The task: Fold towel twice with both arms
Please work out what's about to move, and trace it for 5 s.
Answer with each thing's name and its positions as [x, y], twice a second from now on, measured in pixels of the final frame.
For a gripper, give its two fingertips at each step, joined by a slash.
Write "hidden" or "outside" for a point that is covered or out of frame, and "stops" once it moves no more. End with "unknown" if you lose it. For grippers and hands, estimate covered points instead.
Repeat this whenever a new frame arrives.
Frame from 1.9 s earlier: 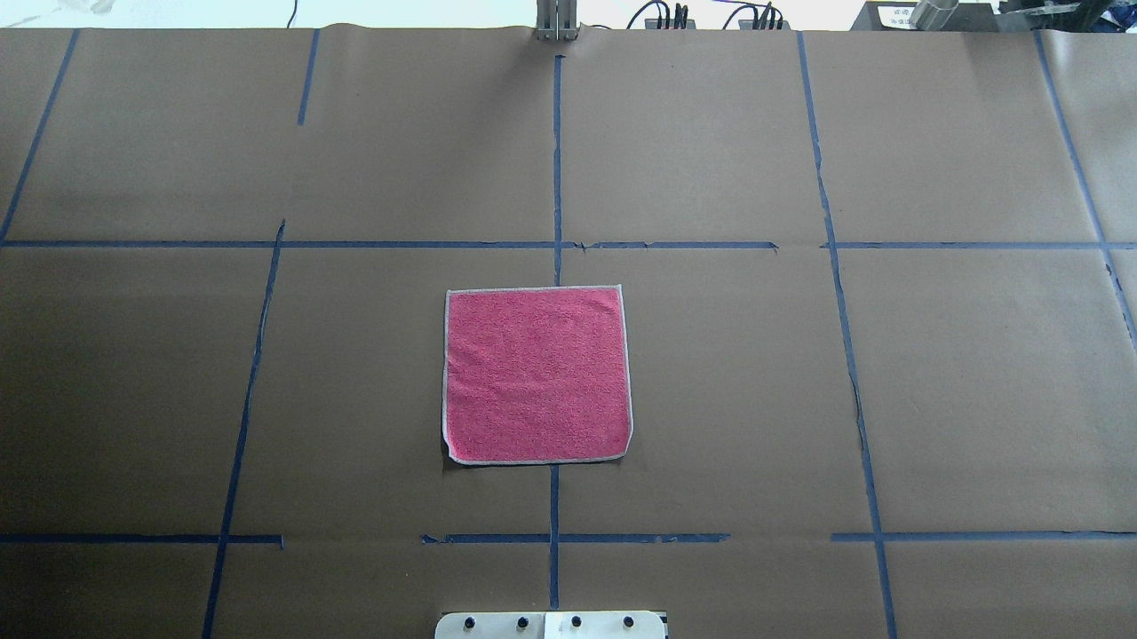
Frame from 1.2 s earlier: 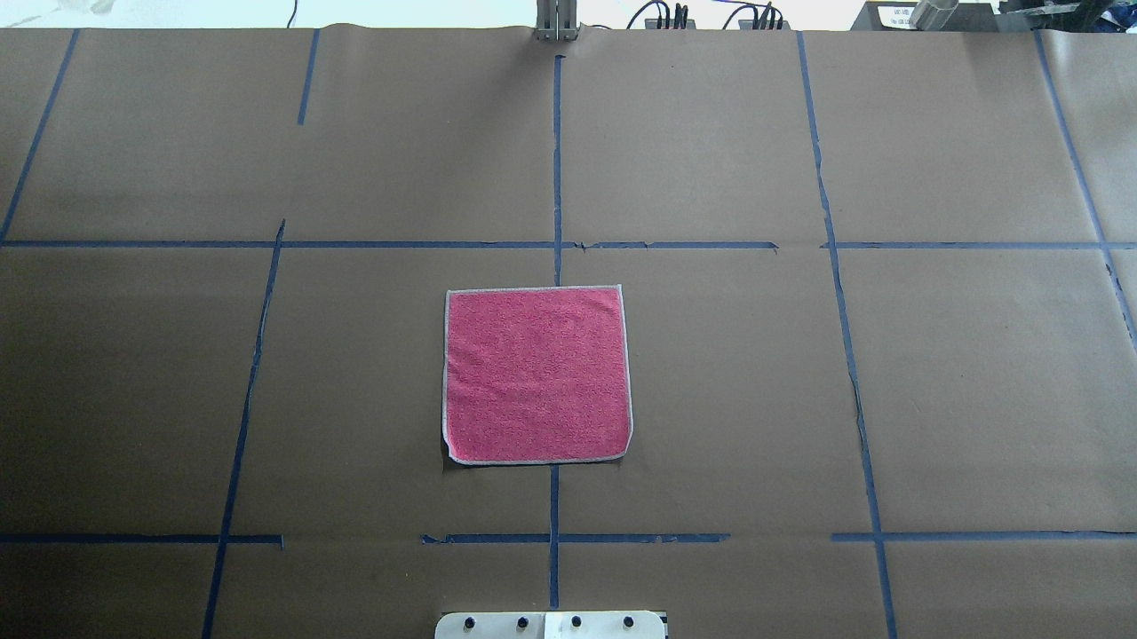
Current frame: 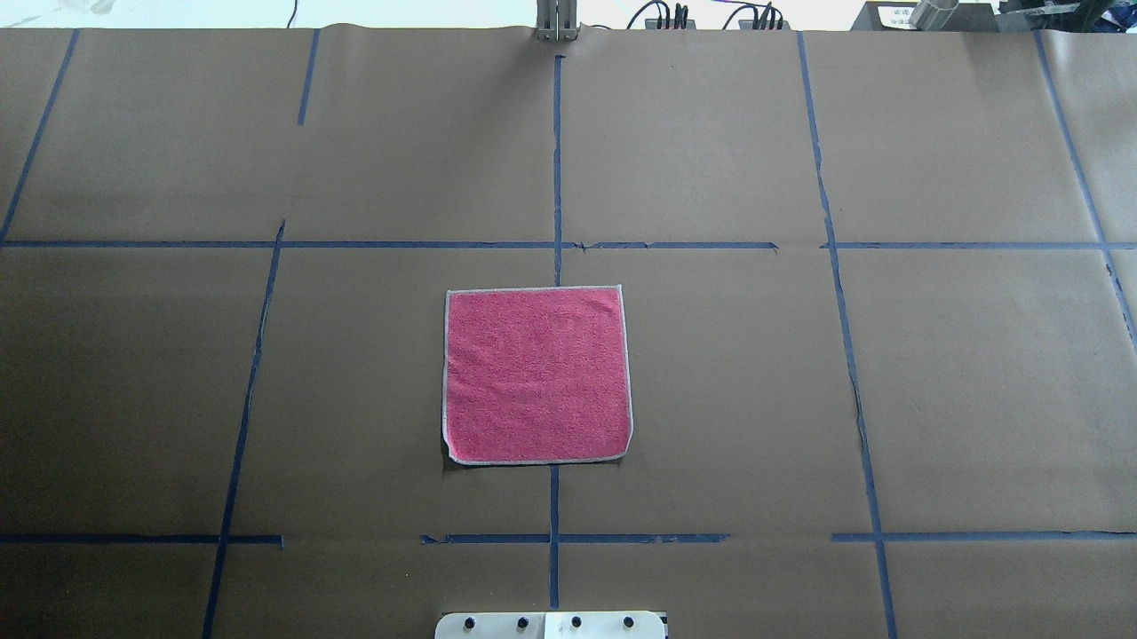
robot's left gripper: outside [85, 282]/[165, 264] [312, 349]/[385, 325] [391, 407]/[457, 380] [416, 441]/[468, 420] [431, 445]/[467, 431] [439, 447]/[470, 436] [440, 448]/[467, 438] [451, 445]/[452, 444] stops
robot's right gripper: outside outside outside [984, 216]/[1048, 228] [891, 233]/[956, 249] [874, 235]/[938, 253] [872, 234]/[937, 252] [872, 233]/[938, 251] [870, 235]/[936, 253] [790, 259]/[855, 281] [645, 342]/[710, 366]

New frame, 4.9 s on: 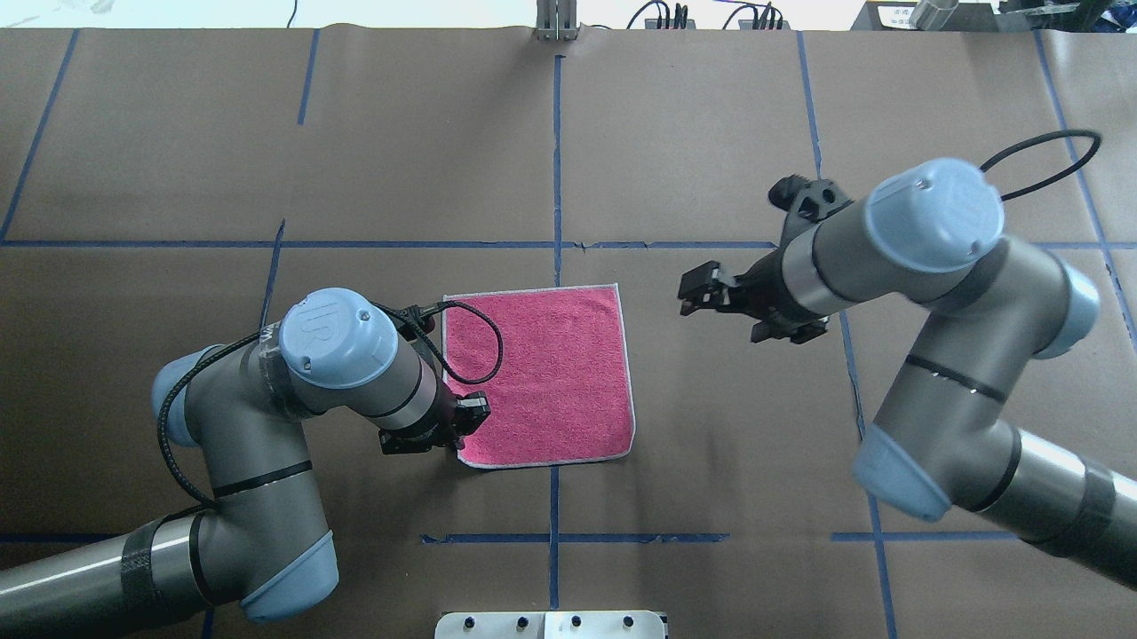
pink and grey towel: [538, 376] [538, 376] [538, 376] [538, 376] [538, 376] [537, 375] [535, 366] [534, 347] [533, 333] stops
robot's left gripper: [458, 445]/[459, 445] [456, 444]/[457, 444] [456, 444]/[456, 444] [455, 443]/[456, 443] [454, 444]/[455, 443] [455, 443]/[456, 443] [455, 427]/[456, 427] [449, 396]/[450, 396] [441, 352]/[441, 351] [438, 318]/[444, 315] [410, 296]/[451, 273]
robot's right gripper: [667, 325]/[732, 348] [600, 397]/[664, 416] [592, 421]/[645, 435] [601, 432]/[644, 442] [614, 439]/[640, 445] [625, 444]/[626, 444] [626, 411]/[626, 411] [624, 362]/[624, 362] [621, 319]/[621, 319] [612, 282]/[614, 283] [618, 226]/[660, 242]

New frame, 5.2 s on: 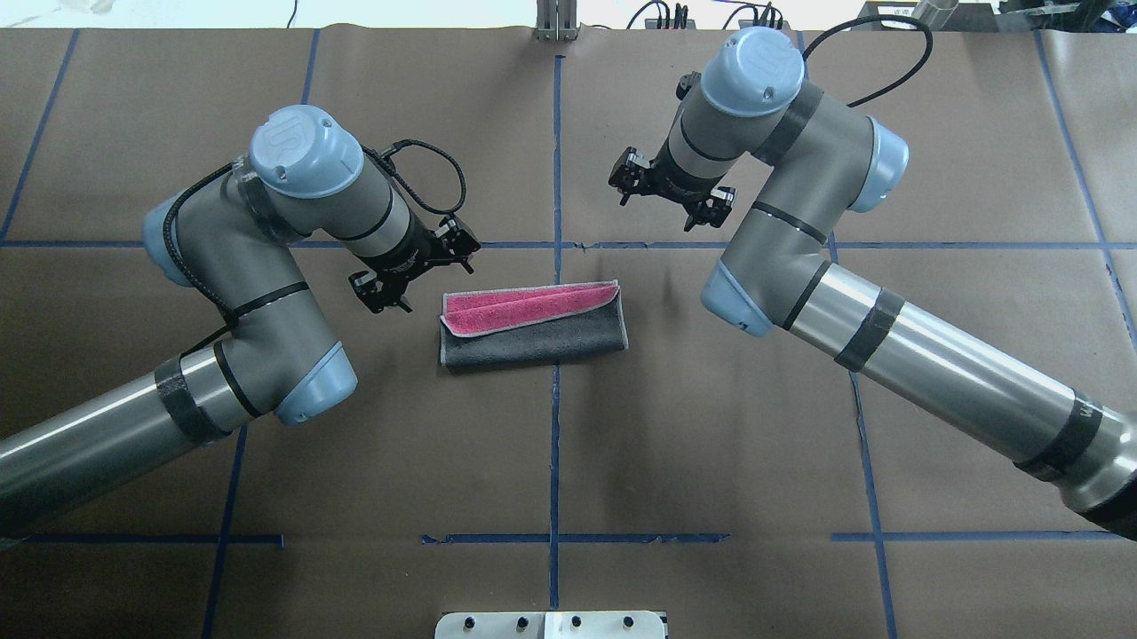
pink and grey towel: [533, 327] [533, 327] [533, 327] [533, 327] [533, 327] [533, 327] [536, 327] [545, 325] [558, 322] [572, 317] [581, 313]
robot's left gripper: [409, 306]/[465, 272] [433, 363]/[486, 321] [449, 391]/[484, 364] [436, 376]/[468, 351] [431, 375]/[460, 352] [435, 376]/[463, 355] [450, 371]/[456, 366] [456, 357]/[456, 357] [484, 329]/[485, 329] [520, 313]/[520, 313] [557, 302]/[557, 301]
robot's right gripper: [627, 204]/[685, 227] [679, 184]/[743, 201] [733, 177]/[802, 191] [755, 181]/[824, 195] [763, 181]/[833, 195] [769, 178]/[839, 192] [774, 177]/[844, 191] [785, 180]/[856, 193] [816, 190]/[888, 204] [844, 192]/[916, 206] [871, 187]/[943, 201]

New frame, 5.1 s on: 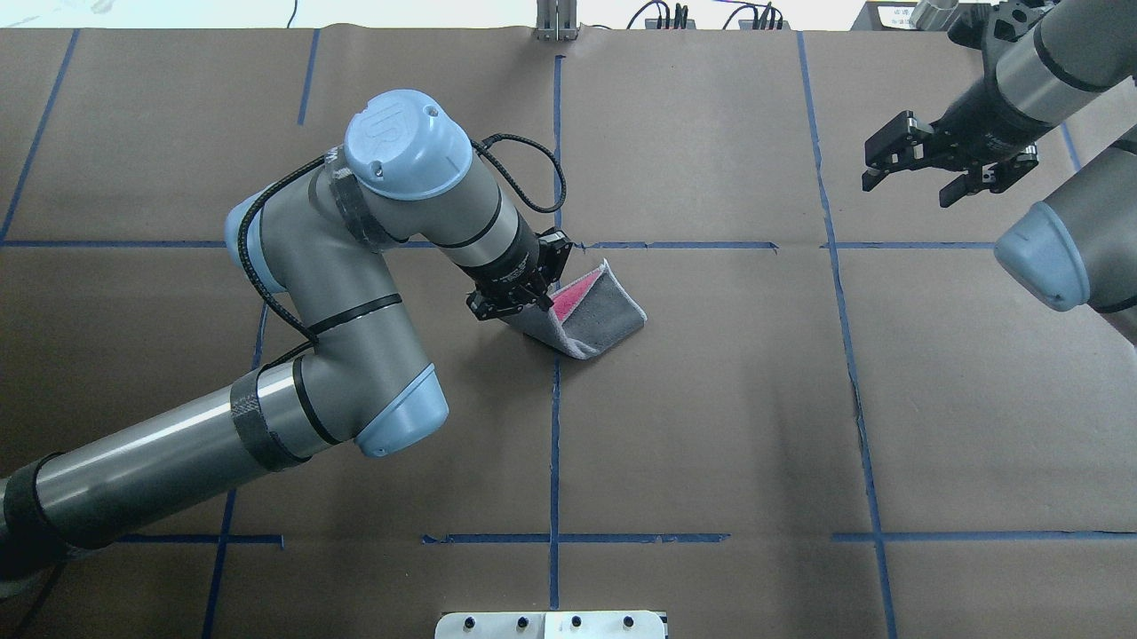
pink and grey towel: [583, 312] [609, 307] stops
robot's left gripper: [566, 299]/[567, 298] [636, 276]/[637, 276] [635, 269]/[635, 268] [641, 258]/[641, 258] [654, 270]/[658, 267] [635, 277]/[684, 234] [540, 253]/[595, 208] [324, 245]/[391, 214] [57, 238]/[130, 221] outside outside
robot's right gripper: [873, 188]/[945, 201] [881, 190]/[953, 202] [883, 193]/[955, 205] [888, 199]/[960, 211] [890, 201]/[962, 212] [890, 200]/[962, 212] [920, 199]/[993, 208] [1066, 203]/outside outside outside outside

